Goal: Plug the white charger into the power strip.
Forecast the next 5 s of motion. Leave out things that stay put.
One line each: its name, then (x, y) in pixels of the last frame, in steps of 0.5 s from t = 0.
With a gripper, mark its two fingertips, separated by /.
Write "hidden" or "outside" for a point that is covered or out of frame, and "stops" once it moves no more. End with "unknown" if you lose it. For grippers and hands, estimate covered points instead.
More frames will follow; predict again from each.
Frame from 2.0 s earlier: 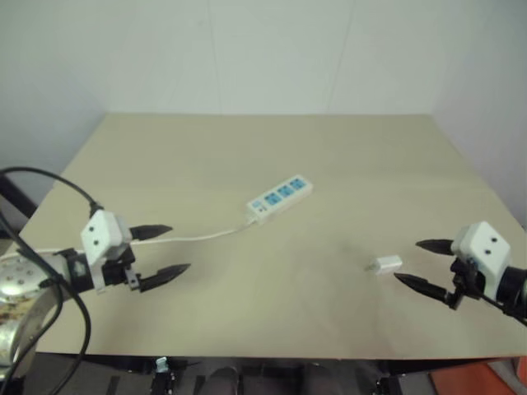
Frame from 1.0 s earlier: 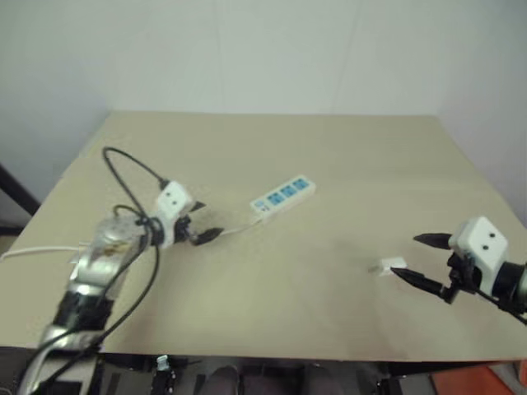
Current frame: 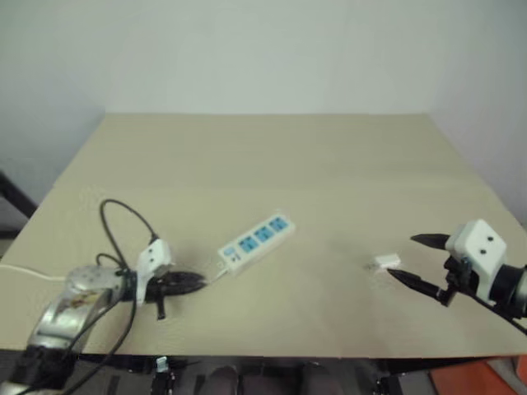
white power strip with blue sockets: (257, 243) (258, 244) (259, 244) (269, 247) (286, 256) (293, 266) (293, 267) (290, 266) (285, 265) stops
white charger: (385, 264) (385, 264) (385, 264) (385, 264) (385, 264) (385, 264) (380, 262) (372, 262) (379, 268) stops
left gripper: (205, 277)/(207, 284) (225, 232)/(240, 263) (234, 240)/(252, 267) (245, 242)/(260, 269) (258, 246)/(270, 274) (267, 252)/(273, 282) (266, 253)/(273, 284) (264, 253)/(270, 283) (260, 253)/(266, 283) stops
right gripper: (410, 238)/(386, 269) (408, 235)/(385, 267) (406, 232)/(383, 262) (404, 223)/(384, 257) (399, 223)/(391, 260) (382, 238)/(391, 272) (375, 251)/(381, 271) (362, 257)/(378, 266) (369, 260)/(396, 263) (370, 249)/(408, 254) (372, 229)/(408, 239)

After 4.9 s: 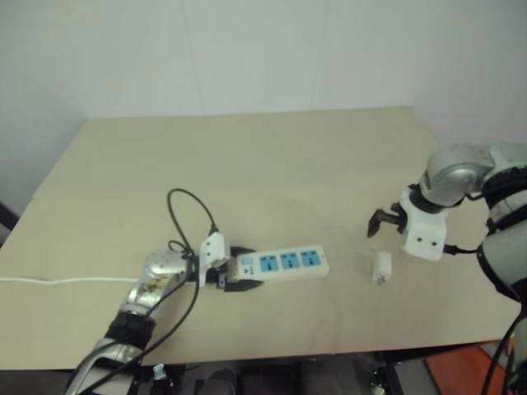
white power strip with blue sockets: (282, 264) (282, 264) (279, 263) (278, 263) (277, 263) (276, 263) (275, 263) (274, 263) (273, 261) stops
white charger: (381, 266) (381, 266) (381, 266) (381, 266) (379, 265) (375, 264) (378, 250) (400, 197) (385, 166) (332, 185) (302, 205)
left gripper: (257, 252)/(263, 282) (257, 251)/(263, 282) (253, 251)/(261, 281) (252, 252)/(260, 283) (251, 253)/(259, 283) (250, 253)/(258, 283) (248, 253)/(257, 283) (247, 252)/(255, 282) (246, 250)/(254, 281) stops
right gripper: (368, 238)/(413, 245) (389, 194)/(385, 214) (403, 217)/(371, 219) (405, 259)/(366, 251) (397, 267)/(364, 259) (387, 265)/(361, 261) (387, 250)/(366, 248) (410, 193)/(390, 193) (394, 158)/(375, 162) (328, 175)/(319, 189) (296, 194)/(290, 212)

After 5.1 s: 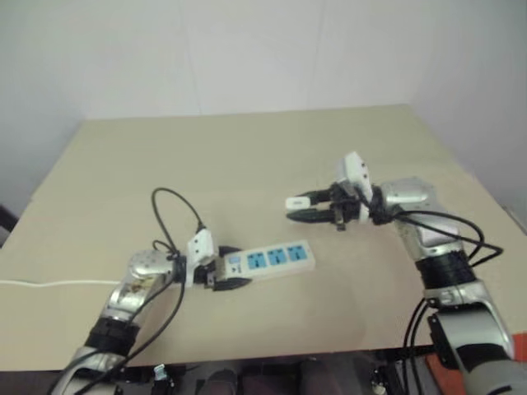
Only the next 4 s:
white power strip with blue sockets: (270, 260) (278, 269) stops
white charger: (298, 208) (275, 230) (268, 243) (265, 245) (264, 247) (263, 251) (262, 257) (262, 259) (265, 260)
left gripper: (244, 250)/(252, 280) (252, 254)/(259, 286) (252, 254)/(259, 286) (252, 255)/(259, 287) (252, 255)/(258, 287) (250, 256)/(257, 288) (249, 258)/(257, 290) (249, 258)/(255, 290) (253, 258)/(254, 295)
right gripper: (291, 197)/(286, 216) (268, 218)/(262, 235) (262, 232)/(255, 249) (259, 235)/(253, 251) (258, 238)/(252, 254) (256, 242)/(250, 257) (256, 248)/(251, 264) (256, 249)/(251, 266) (258, 246)/(257, 279)

